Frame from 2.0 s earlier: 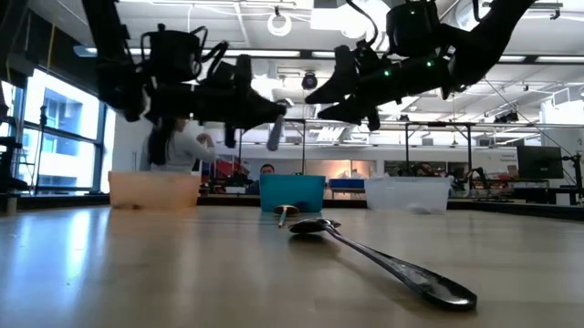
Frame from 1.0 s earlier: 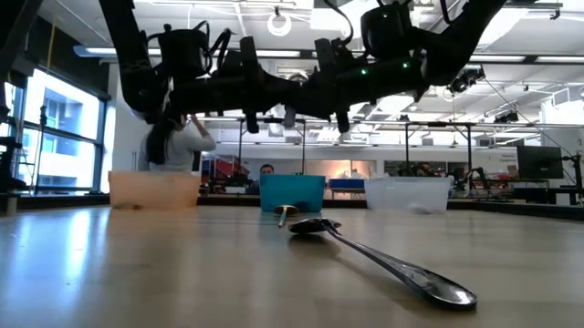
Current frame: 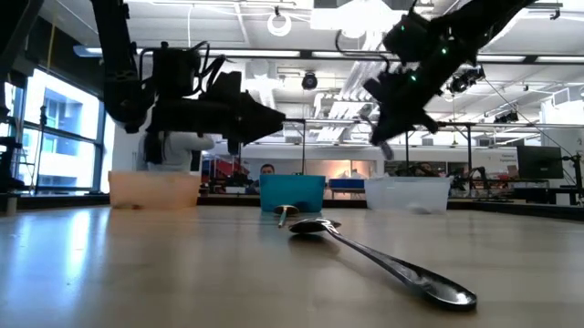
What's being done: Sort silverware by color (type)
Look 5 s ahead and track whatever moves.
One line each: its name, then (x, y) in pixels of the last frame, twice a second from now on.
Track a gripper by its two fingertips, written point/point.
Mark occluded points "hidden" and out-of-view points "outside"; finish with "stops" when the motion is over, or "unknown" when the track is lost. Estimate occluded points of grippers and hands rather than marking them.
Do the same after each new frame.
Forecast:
silver spoon: (377, 136) (408, 182) (415, 204) hidden hidden hidden hidden hidden hidden hidden hidden
gold spoon: (285, 214) (285, 214) (285, 214) (285, 214) (285, 214) (285, 214) (294, 216) (296, 149) (295, 157) hidden hidden
robot's left gripper: (283, 126)/(285, 118) (280, 129)/(282, 123) (281, 127)/(282, 121) (274, 140)/(275, 135) (256, 147)/(256, 143) (244, 144)/(245, 142) (244, 146)/(244, 144) (243, 147)/(243, 145) (238, 148)/(239, 147) stops
robot's right gripper: (370, 143)/(372, 144) (406, 190)/(407, 190) (400, 185)/(408, 187) (353, 152)/(360, 156) (310, 165)/(321, 171) (278, 197)/(299, 204) (289, 217)/(294, 218) (280, 152)/(280, 152) (282, 152)/(282, 152) (282, 173)/(283, 173) (284, 173)/(285, 173)

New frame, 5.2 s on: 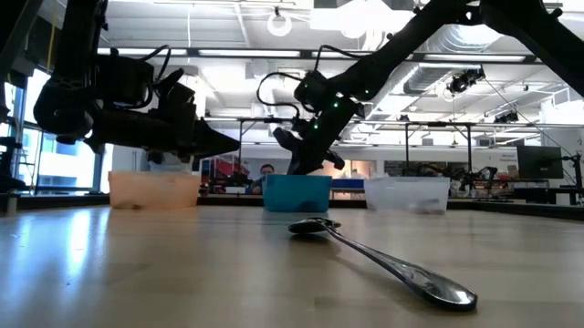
dark metal spoon: (383, 261) (383, 261) (383, 261) (383, 261) (383, 261) (383, 261) (383, 261) (380, 260) (369, 252) (348, 245) (290, 222)
dark metal spoon: (381, 256) (381, 256) (381, 256) (381, 256) (381, 256) (381, 256) (381, 256) (379, 254) (371, 248) (353, 241) (295, 219)
teal plastic bin: (297, 193) (297, 193) (296, 193) (288, 193) (282, 193) stops
robot's left gripper: (239, 147)/(240, 146) (239, 149)/(240, 148) (235, 170)/(235, 169) (251, 165)/(251, 165) (253, 138)/(253, 138) (249, 141)/(249, 141) (274, 125)/(273, 124) (302, 143)/(283, 135) (369, 203)/(342, 210) (320, 253)/(303, 260) (250, 227)/(250, 227)
robot's right gripper: (287, 179)/(288, 179) (291, 161)/(297, 162) (338, 195)/(339, 195) (320, 184)/(320, 184) (321, 160)/(321, 160) (341, 154)/(341, 154) (347, 142)/(347, 142) (349, 121)/(349, 121) (351, 124)/(351, 124) (352, 127)/(352, 127) (353, 130)/(353, 130)

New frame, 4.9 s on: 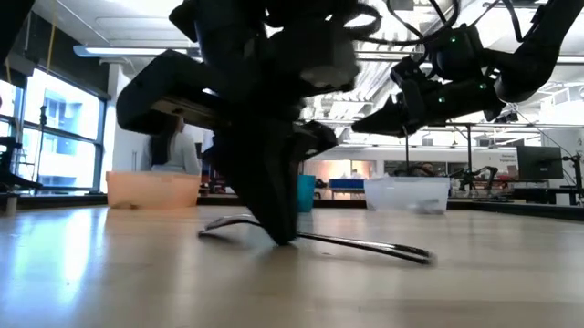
dark metal spoon: (313, 239) (228, 175) (166, 136) (162, 159) (159, 183) (153, 191) hidden hidden hidden hidden hidden
dark metal spoon: (318, 236) (231, 174) (168, 136) (164, 159) (161, 183) (155, 191) hidden hidden hidden hidden hidden
robot's left gripper: (267, 249)/(266, 249) (232, 172)/(232, 172) (177, 135)/(177, 135) (166, 158)/(166, 158) (170, 179)/(170, 179) (158, 190)/(158, 190) (161, 187)/(167, 187) (196, 135)/(200, 134) (221, 101)/(221, 101) (210, 110)/(210, 110) (209, 108)/(209, 107)
robot's right gripper: (352, 128)/(352, 128) (355, 137)/(355, 137) (356, 141)/(356, 141) (356, 141)/(356, 141) (356, 140)/(356, 140) (355, 140)/(355, 140) (356, 141)/(356, 141) (359, 149)/(359, 149) (382, 168)/(382, 168) (482, 128)/(487, 132) outside

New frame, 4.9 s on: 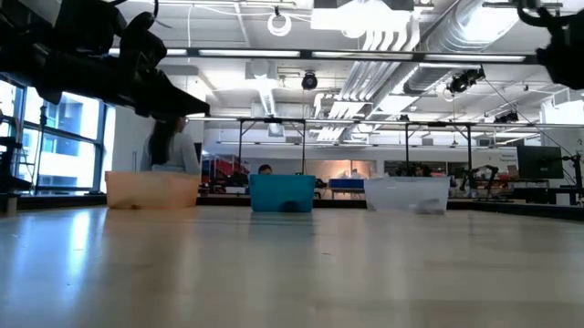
silver spoon: hidden hidden (566, 210) (575, 232) (575, 232) (575, 232) (565, 227) (520, 201) (450, 160) (400, 167) (403, 195)
robot's right gripper: outside outside outside (443, 131)/(443, 131) (576, 159)/outside outside outside (535, 221)/(536, 221) (433, 134)/(434, 134) (390, 165)/(390, 165) (389, 190)/(389, 190)

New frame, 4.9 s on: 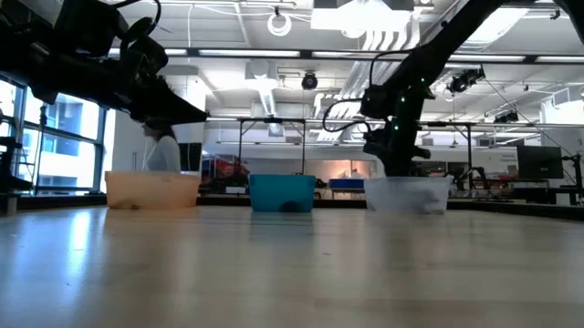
gold spoon: hidden hidden hidden hidden hidden hidden hidden (78, 200) (170, 177) (253, 138) (272, 148)
robot's left gripper: (206, 117)/(206, 117) (203, 126)/(203, 126) (196, 108)/(196, 108) (106, 126)/(107, 126) outside outside outside outside (202, 179)/(202, 179) (267, 116)/(267, 116) (285, 137)/(285, 137)
robot's right gripper: (390, 190)/(390, 190) (375, 159)/(377, 159) (333, 124)/(333, 124) (342, 126)/(342, 126) (341, 134)/(341, 134) (338, 128)/(338, 128) (338, 128)/(338, 128) (343, 145)/(343, 145) (340, 130)/(340, 130) (348, 140)/(348, 140) (348, 142)/(348, 142)

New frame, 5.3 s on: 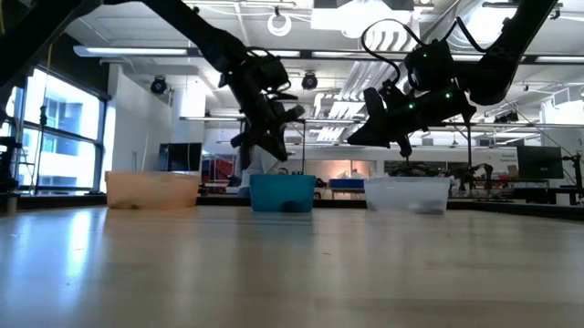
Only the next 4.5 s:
robot's left gripper: (284, 158)/(284, 158) (283, 178)/(283, 178) (281, 178)/(288, 176) (298, 133)/(299, 132) (304, 112)/(304, 112) (283, 96)/(283, 96) (240, 64)/(240, 64) (191, 74)/(191, 74) (181, 62)/(181, 62) (161, 55)/(161, 55)
robot's right gripper: (348, 142)/(348, 142) (348, 143)/(348, 143) (349, 144)/(349, 144) (344, 137)/(344, 137) (346, 97)/(346, 97) (376, 98)/(376, 98) (441, 73)/(441, 73) (450, 78)/(450, 78) (448, 99)/(448, 99) (447, 101)/(447, 101)

